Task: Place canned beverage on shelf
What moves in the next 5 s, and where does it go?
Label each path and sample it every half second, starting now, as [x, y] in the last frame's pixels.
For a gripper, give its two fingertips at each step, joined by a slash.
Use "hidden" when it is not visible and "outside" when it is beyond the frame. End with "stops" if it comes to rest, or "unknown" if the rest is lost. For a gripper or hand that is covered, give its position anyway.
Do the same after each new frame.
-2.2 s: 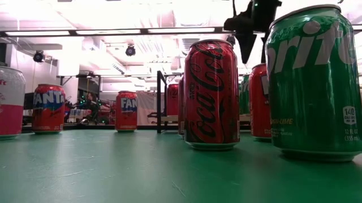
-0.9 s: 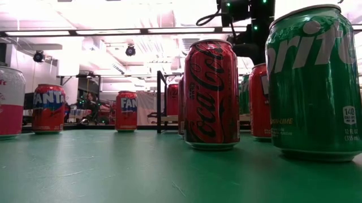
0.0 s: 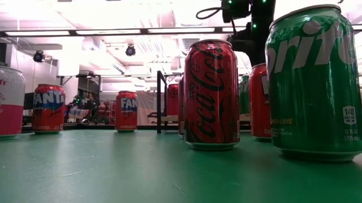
robot's left gripper: outside outside [125, 1]/[123, 0] [124, 13]/[126, 14] [124, 13]/[126, 14] [124, 13]/[126, 15] [122, 16]/[124, 20] stops
robot's right gripper: [256, 74]/[256, 74] [257, 71]/[257, 71] [252, 71]/[252, 71] [254, 77]/[254, 77] [260, 78]/[260, 78] [257, 77]/[257, 77] [259, 77]/[259, 77] [253, 78]/[253, 78] [254, 78]/[254, 78] [259, 77]/[259, 77] [251, 79]/[251, 79]

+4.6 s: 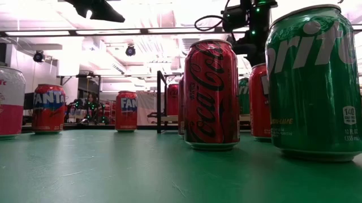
robot's left gripper: [122, 17]/[123, 20] [122, 17]/[123, 20] [122, 17]/[123, 20] [122, 17]/[123, 20] [122, 17]/[123, 20] [122, 17]/[123, 20] [122, 17]/[123, 20] [122, 17]/[123, 20] [122, 17]/[123, 20] [122, 17]/[123, 20] [119, 29]/[119, 25]
robot's right gripper: [257, 78]/[257, 78] [252, 81]/[252, 81] [251, 82]/[251, 82] [245, 72]/[245, 72] [232, 74]/[232, 74] [237, 80]/[237, 80] [236, 77]/[236, 77] [251, 72]/[251, 72] [251, 79]/[251, 79] [249, 75]/[249, 75] [224, 42]/[224, 42]

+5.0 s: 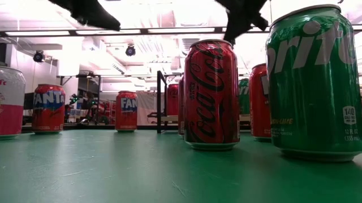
pink and white beverage can: [2, 103] [2, 103] [2, 103] [2, 103] [2, 103] [2, 103] [2, 103] [2, 103] [2, 103] [2, 103] [9, 92]
robot's left gripper: [119, 29]/[119, 25] [102, 47]/[99, 31] [41, 49]/[33, 30] [12, 57]/[11, 54] [9, 60]/[12, 59] [3, 65]/[8, 65] [7, 63]/[12, 63] [10, 64]/[16, 57] [3, 65]/[12, 64] [3, 81]/[12, 82] [3, 84]/[9, 84]
robot's right gripper: [224, 42]/[224, 42] [211, 31]/[211, 31] [213, 32]/[213, 32] [212, 36]/[212, 36] stops

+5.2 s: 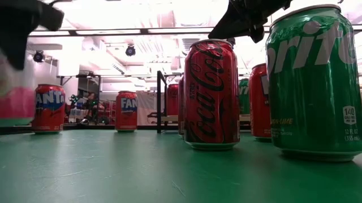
pink and white beverage can: [12, 87] [68, 42] [119, 4] [140, 1] [141, 1] [154, 3] [187, 9] [199, 1] hidden hidden hidden
robot's left gripper: [12, 73]/[18, 69] [77, 20]/[81, 4] outside outside outside outside outside outside outside outside outside
robot's right gripper: [210, 38]/[210, 38] [192, 3]/[193, 6] outside outside/[151, 7] outside/[150, 6] outside/[161, 4] [184, 6]/[192, 13] outside outside outside outside

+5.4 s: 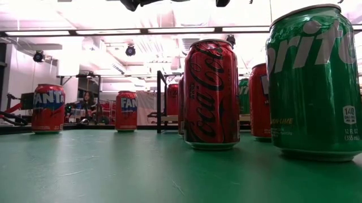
pink and white beverage can: hidden hidden hidden [172, 0] [191, 0] [222, 16] [237, 56] [235, 77] [235, 82] stops
robot's left gripper: outside [163, 18]/[169, 11] [163, 18]/[170, 12] [166, 11]/[174, 3] [166, 5]/outside outside outside outside outside outside outside
robot's right gripper: outside outside outside outside outside outside [231, 44]/[238, 50] [225, 66]/[234, 69] [226, 69]/[235, 72] stops

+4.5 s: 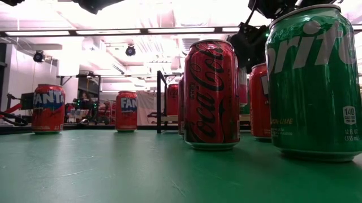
pink and white beverage can: [235, 84] [234, 85] [234, 86] [233, 89] [233, 94] stops
robot's left gripper: outside outside [126, 4]/outside [132, 25]/[131, 22] [131, 22]/[130, 20] [131, 22]/[130, 21] [131, 22]/[130, 21] [131, 17]/[130, 15] [131, 13]/[130, 9] stops
robot's right gripper: [227, 71]/[237, 74] [225, 70]/[235, 74] [225, 71]/[234, 74] [224, 81]/[233, 83] [223, 82]/[233, 84] [221, 81]/[234, 83] [220, 63]/[232, 67] [211, 18]/[219, 32] [226, 37]/[240, 48] [241, 69]/[252, 74] [247, 81]/[247, 81]

